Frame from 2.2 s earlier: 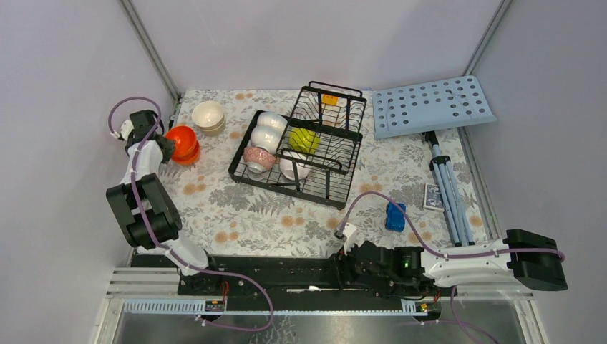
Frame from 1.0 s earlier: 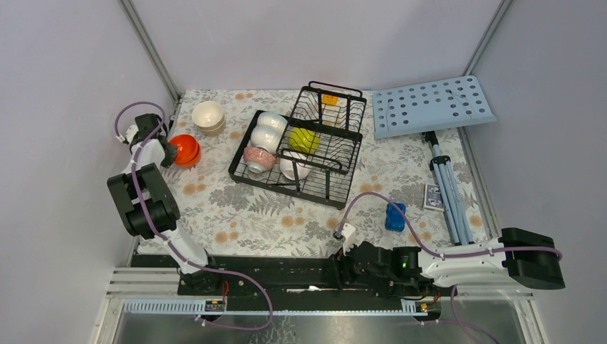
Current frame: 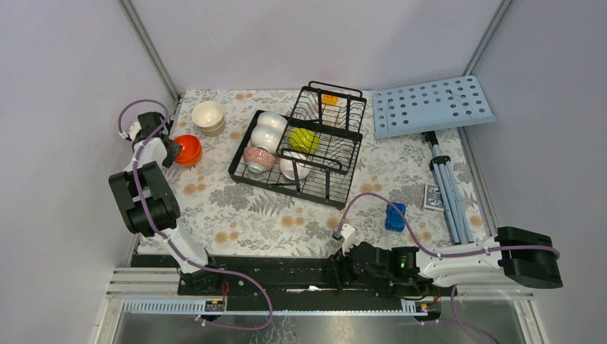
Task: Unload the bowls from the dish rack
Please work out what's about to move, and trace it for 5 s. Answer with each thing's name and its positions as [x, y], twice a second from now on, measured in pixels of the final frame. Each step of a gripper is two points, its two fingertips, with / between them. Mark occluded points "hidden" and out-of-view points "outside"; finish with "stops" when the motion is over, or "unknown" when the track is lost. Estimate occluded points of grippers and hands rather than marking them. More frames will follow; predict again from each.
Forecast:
black wire dish rack: [302, 147] [302, 147] [302, 147] [302, 147] [302, 147] [303, 146] [304, 144] [306, 142] [320, 136] stops
pink patterned bowl: [258, 160] [258, 160] [258, 160] [258, 160] [258, 160] [259, 159] [261, 159] [264, 159] [278, 160] stops
large white bowl: [266, 139] [266, 139] [266, 139] [266, 139] [266, 139] [266, 139] [268, 139] [269, 139] [280, 139] stops
yellow-green bowl: [303, 141] [303, 141] [303, 141] [303, 141] [303, 141] [304, 140] [305, 138] [306, 137] [316, 133] stops
small white bowl: [295, 166] [295, 166] [295, 166] [295, 166] [295, 166] [296, 165] [298, 164] [301, 163] [314, 159] stops
robot's left gripper: [171, 162]/[176, 154] [166, 157]/[171, 149] [179, 136]/[193, 117] [210, 157]/[230, 144] [221, 179]/[240, 169] [227, 179]/[246, 170] [233, 181]/[251, 173] [233, 181]/[251, 173] [233, 184]/[251, 174] [235, 180]/[253, 170] [245, 173]/[262, 165]
robot's right gripper: [323, 279]/[334, 266] [323, 279]/[334, 265] [322, 279]/[334, 265] [326, 251]/[340, 240] [333, 209]/[354, 203] [320, 201]/[339, 194] [322, 184]/[339, 181] [331, 178]/[341, 178] [354, 170]/[367, 173] [349, 185]/[369, 186] [345, 210]/[361, 211]

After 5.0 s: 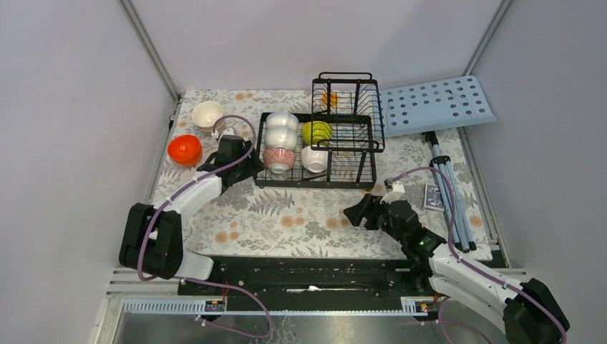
black wire dish rack: [321, 136] [320, 138] [320, 141] [327, 144] [335, 145] [337, 147] [337, 149] [337, 152] [338, 154] [334, 156] [332, 158]
pink patterned bowl: [279, 160] [278, 163] [278, 169] [286, 177] [295, 179] [298, 181] [299, 184] [300, 188] [301, 192] [299, 196] [300, 200]
pale blue-white bowl: [282, 124] [280, 126] [277, 131] [280, 140] [287, 141] [288, 143] [288, 147] [288, 151] [287, 154] [283, 158] [281, 163]
large white bowl: [281, 139] [280, 142] [278, 147] [283, 155] [291, 157] [292, 159] [293, 162] [293, 166] [294, 169] [291, 173] [289, 178]
yellow-green bowl: [317, 133] [315, 135] [313, 139] [317, 142] [324, 143] [325, 145] [325, 148] [325, 150] [325, 153] [321, 156] [319, 158]
small white bowl: [315, 159] [315, 161] [315, 164] [322, 169] [331, 169] [333, 171] [334, 173] [335, 175] [335, 178] [333, 180] [333, 182]
robot's left gripper: [247, 173]/[263, 165] [253, 177]/[257, 175] [255, 186]/[256, 186] [266, 197]/[266, 196] [276, 199]/[276, 198] [278, 201]/[279, 201] [281, 209]/[282, 208] [286, 213]/[287, 213] [285, 215]/[286, 214] [280, 224]/[287, 219] [277, 234]/[292, 227]
robot's right gripper: [344, 210]/[361, 211] [345, 209]/[361, 210] [345, 209]/[361, 211] [344, 208]/[358, 212] [339, 209]/[354, 216] [325, 208]/[340, 217] [328, 203]/[343, 213] [326, 203]/[339, 213] [324, 204]/[334, 212] [320, 206]/[331, 214] [323, 210]/[335, 216]

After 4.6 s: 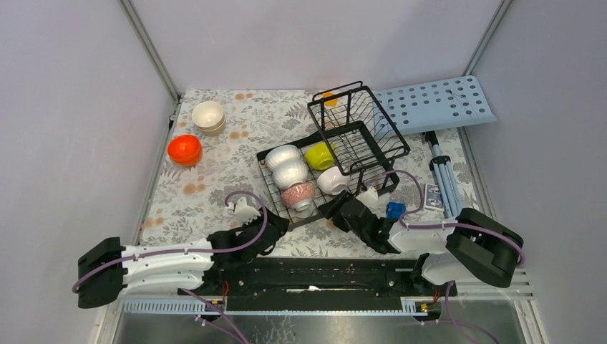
black wire dish rack: [333, 156] [332, 158] [334, 160] [335, 162] [336, 164] [335, 165] [329, 166] [321, 166] [309, 162] [316, 159] [333, 163]
pink patterned bowl: [299, 197] [300, 200] [306, 204] [309, 207] [313, 210] [315, 212] [311, 214] [308, 214] [306, 211] [318, 207] [329, 213]
pale blue-white bowl: [283, 159] [281, 163] [282, 170] [284, 173] [285, 176] [284, 179] [278, 183] [272, 186] [264, 189] [272, 190] [285, 190]
large white bowl: [290, 174] [289, 179] [292, 183] [295, 186] [297, 189] [298, 192] [293, 195] [288, 197] [283, 197] [293, 196] [306, 199]
yellow-green bowl: [321, 156] [319, 159] [320, 160] [321, 162] [321, 163] [319, 165] [312, 166] [305, 166] [293, 164] [299, 163] [316, 165]
robot's left gripper: [279, 225]/[288, 220] [277, 234]/[294, 228] [255, 207]/[277, 201] [232, 191]/[255, 184] [239, 188]/[261, 181] [250, 185]/[263, 181] [258, 182]/[259, 182] [245, 194]/[247, 194] [240, 200]/[241, 199] [249, 202]/[251, 201] [262, 200]/[263, 199]
robot's right gripper: [320, 207]/[331, 214] [325, 210]/[336, 216] [336, 209]/[348, 211] [344, 211]/[355, 212] [346, 212]/[356, 213] [346, 213]/[355, 213] [345, 212]/[354, 212] [337, 210]/[346, 209] [333, 198]/[341, 199] [332, 195]/[348, 197] [343, 205]/[360, 208]

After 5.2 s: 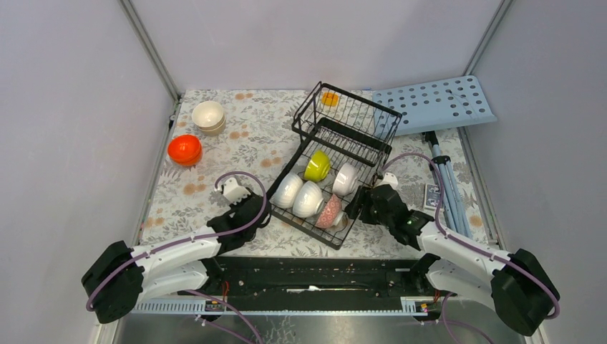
black wire dish rack: [335, 163] [335, 163] [324, 155] [315, 149] [312, 146] [315, 146] [318, 147] [320, 148] [319, 150] [320, 147] [320, 145]
pink patterned bowl: [331, 213] [333, 211] [333, 203] [332, 193] [331, 188] [331, 188] [337, 188] [345, 189] [345, 191] [343, 188] [343, 186]
pale blue-white bowl: [287, 191] [289, 191] [286, 189] [287, 189] [289, 189] [293, 189] [297, 191] [301, 192] [300, 194] [300, 191] [300, 189]
large white bowl: [308, 200] [310, 199] [307, 194] [309, 190] [310, 188] [312, 188] [316, 189] [322, 190] [322, 191] [322, 189] [322, 187]
yellow-green bowl: [318, 166] [318, 165] [308, 161] [301, 157] [299, 156] [302, 156] [305, 157] [306, 159] [305, 161] [306, 157] [306, 155]
small white bowl: [345, 179] [347, 178] [339, 169] [332, 160] [329, 154] [332, 154] stops
robot's left gripper: [263, 200]/[265, 199] [265, 201]/[266, 200] [263, 203]/[264, 202] [265, 207]/[267, 206] [269, 205]/[270, 204] [275, 207]/[277, 206] [279, 208]/[280, 208] [282, 211]/[283, 210] [280, 212]/[281, 212] [279, 203]/[279, 203] [270, 206]/[290, 198]
robot's right gripper: [346, 209]/[363, 212] [356, 210]/[361, 211] [352, 198]/[357, 198] [348, 185]/[352, 184] [349, 177]/[352, 177] [346, 181]/[360, 179] [350, 184]/[366, 182] [358, 182]/[375, 181] [352, 198]/[369, 197] [348, 200]/[369, 200] [346, 198]/[369, 196]

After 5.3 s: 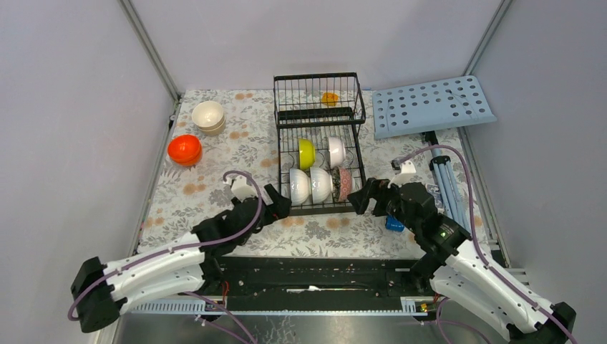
robot's right gripper: [348, 196]/[371, 194] [345, 188]/[369, 187] [339, 186]/[365, 184] [336, 184]/[361, 182] [337, 182]/[359, 180] [336, 183]/[354, 181] [338, 183]/[355, 181] [343, 183]/[359, 181] [337, 179]/[354, 176] [342, 179]/[359, 175] [357, 166]/[357, 166]

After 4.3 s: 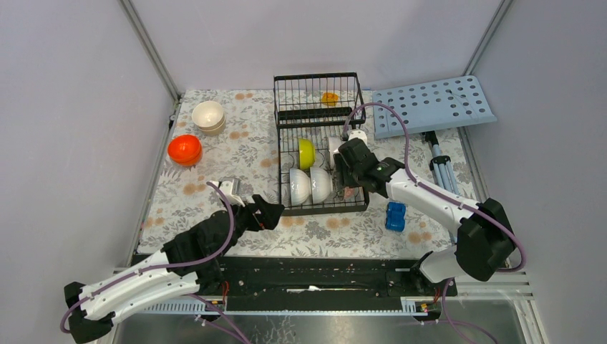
pink patterned bowl: [348, 182] [346, 176] [347, 177] [349, 178] [349, 177] [347, 177] [348, 177] [352, 173] [357, 169] [342, 188] [329, 209]
robot's left gripper: [260, 204]/[283, 205] [260, 204]/[282, 204] [260, 205]/[283, 205] [261, 205]/[284, 205] [261, 205]/[283, 204] [261, 205]/[283, 204] [261, 206]/[284, 205] [261, 207]/[284, 205] [260, 200]/[284, 199] [264, 174]/[288, 177] [297, 184]/[323, 198]
robot's right gripper: [340, 180]/[357, 177] [346, 174]/[362, 171] [358, 164]/[358, 164] [351, 173]/[372, 171] [355, 175]/[371, 175] [360, 177]/[367, 177] [367, 178]/[367, 178] [370, 176]/[370, 176] [375, 170]/[375, 170] [351, 187]/[351, 187] [335, 205]/[335, 205]

